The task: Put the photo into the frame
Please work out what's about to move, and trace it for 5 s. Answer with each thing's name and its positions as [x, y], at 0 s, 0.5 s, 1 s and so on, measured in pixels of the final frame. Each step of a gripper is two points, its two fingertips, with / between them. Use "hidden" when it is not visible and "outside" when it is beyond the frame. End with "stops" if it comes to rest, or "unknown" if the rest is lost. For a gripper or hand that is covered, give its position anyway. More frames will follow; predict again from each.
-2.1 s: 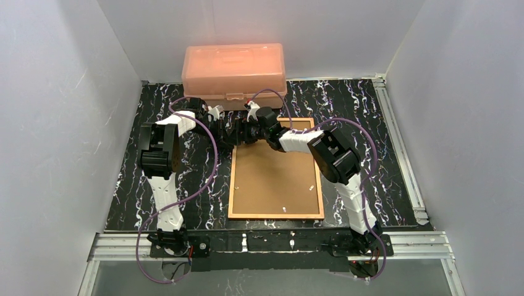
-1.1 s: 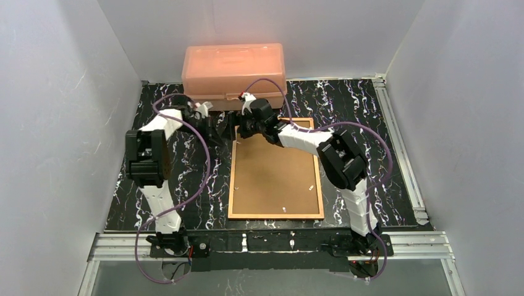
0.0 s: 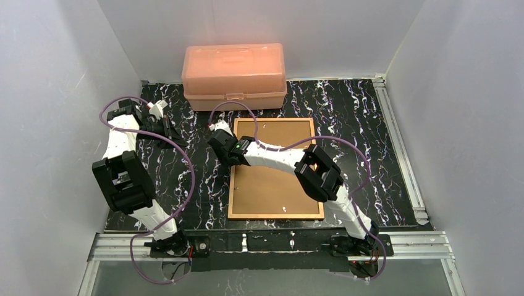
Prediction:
wooden picture frame: [275, 168] [273, 173] [276, 184] [278, 187] [278, 187] [278, 187] [278, 187] [274, 184] [274, 181] stops
robot's left gripper: [188, 144]/[188, 144] [188, 144]/[188, 144] [189, 147]/[189, 147] [209, 153]/[212, 152] [227, 146]/[232, 146] [231, 151]/[235, 151] [231, 155]/[234, 155] [224, 161]/[226, 161] [217, 179]/[218, 179] [220, 179]/[220, 179] [222, 177]/[222, 177]
robot's right gripper: [226, 161]/[236, 156] [228, 162]/[233, 159] [240, 210]/[242, 205] [252, 182]/[273, 170] [308, 170]/[330, 179] [320, 181]/[341, 194] [322, 188]/[341, 202] [315, 177]/[335, 189] [308, 151]/[328, 160] [295, 139]/[316, 144] [235, 177]/[249, 171]

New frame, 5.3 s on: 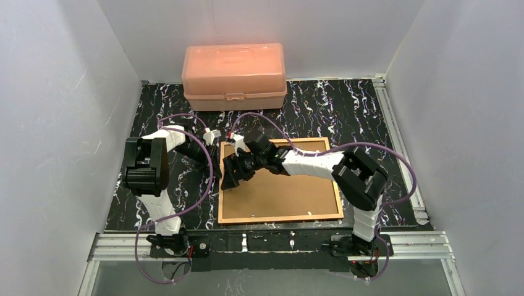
robot's right gripper: [221, 187]/[233, 180] [220, 192]/[231, 184] [218, 193]/[228, 185] [219, 195]/[229, 188] [218, 199]/[227, 192] [218, 200]/[228, 192] [220, 199]/[230, 192] [218, 197]/[227, 191] [216, 196]/[226, 190] [217, 193]/[227, 187] [221, 198]/[231, 191]

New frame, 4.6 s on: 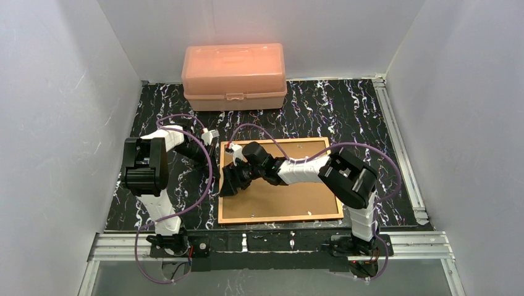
robot's left gripper: [220, 176]/[221, 176] [220, 176]/[221, 176] [220, 176]/[221, 176] [220, 177]/[220, 177] [220, 177]/[220, 177] [214, 167]/[216, 166] [195, 153]/[198, 152] [194, 155]/[197, 153] [192, 157]/[195, 156] [195, 159]/[198, 157] [213, 137]/[219, 137]
robot's right gripper: [220, 194]/[229, 188] [221, 198]/[230, 191] [217, 195]/[226, 189] [216, 194]/[226, 187] [215, 194]/[225, 188] [215, 193]/[227, 186] [215, 171]/[228, 164] [216, 174]/[227, 167] [216, 172]/[219, 170] [227, 211]/[232, 201] [292, 141]/[316, 143]

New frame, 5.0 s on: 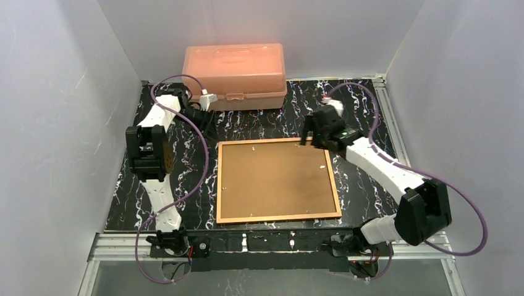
wooden picture frame: [276, 179] [276, 179] [272, 177] [264, 179] [258, 181] [258, 181] [258, 181] [258, 180] [263, 178] stops
robot's left gripper: [214, 139]/[219, 140] [206, 173]/[209, 176] [211, 189]/[213, 194] [208, 200]/[210, 205] [208, 184]/[209, 194] [199, 145]/[205, 152] [199, 140]/[205, 146] [200, 156]/[205, 160] [202, 178]/[205, 184] [212, 190]/[214, 196] [217, 194]/[220, 199]
robot's right gripper: [302, 140]/[325, 144] [325, 141]/[344, 152] [312, 135]/[329, 147] [283, 122]/[301, 130] [282, 128]/[302, 133] [302, 165]/[323, 174] [304, 193]/[325, 204] [304, 178]/[322, 193] [305, 156]/[322, 169] [298, 145]/[316, 157] [291, 133]/[309, 143]

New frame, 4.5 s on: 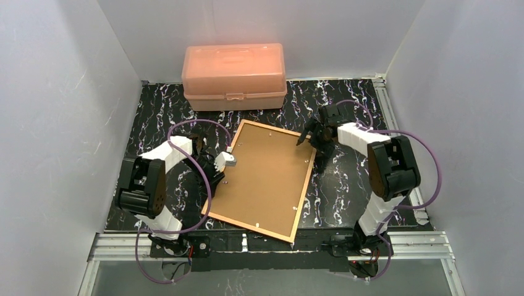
robot's left gripper: [212, 191]/[215, 197] [217, 194]/[220, 200] [214, 184]/[217, 186] [217, 186]/[219, 186] [217, 187]/[220, 187] stops
robot's right gripper: [297, 144]/[315, 155] [291, 132]/[309, 141] [272, 135]/[292, 137] [230, 170]/[245, 164] [223, 185]/[237, 178] [220, 188]/[233, 181] [219, 190]/[231, 183] [217, 193]/[229, 185] [217, 195]/[228, 187] stops

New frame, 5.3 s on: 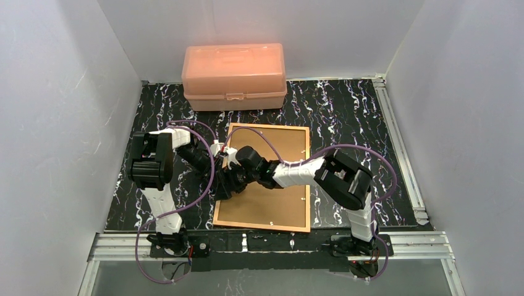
robot's left gripper: [219, 191]/[220, 191] [219, 191]/[220, 191] [219, 190]/[219, 190] [213, 180]/[214, 180] [212, 193]/[213, 195] [214, 198]/[215, 200] [219, 196]/[219, 198] [217, 194]/[218, 197] [204, 184]/[204, 191] [207, 191]/[205, 199] [217, 183]/[211, 195]
robot's right gripper: [214, 198]/[225, 191] [212, 197]/[224, 189] [212, 196]/[224, 188] [232, 161]/[247, 155] [297, 141]/[317, 147] [293, 140]/[311, 147] [281, 128]/[298, 134] [277, 136]/[296, 139] [290, 132]/[309, 138] [294, 128]/[305, 134] [278, 122]/[288, 127]

